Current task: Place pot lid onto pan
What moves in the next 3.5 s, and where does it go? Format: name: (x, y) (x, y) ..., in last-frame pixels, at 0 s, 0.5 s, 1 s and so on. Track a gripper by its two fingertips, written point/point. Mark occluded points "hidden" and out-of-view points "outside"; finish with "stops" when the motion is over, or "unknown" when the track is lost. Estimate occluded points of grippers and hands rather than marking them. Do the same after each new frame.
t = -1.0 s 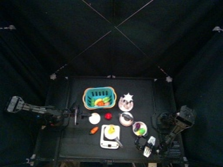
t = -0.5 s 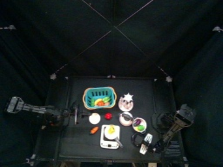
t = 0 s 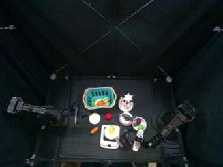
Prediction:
dark transparent pot lid: (128, 136) (116, 130) (114, 131) (112, 132) stops
robot's right gripper: (129, 140)/(131, 135) (118, 133)/(120, 129) (114, 132)/(116, 128) (113, 133)/(114, 128) (112, 134)/(113, 129) (110, 134)/(111, 129) stops

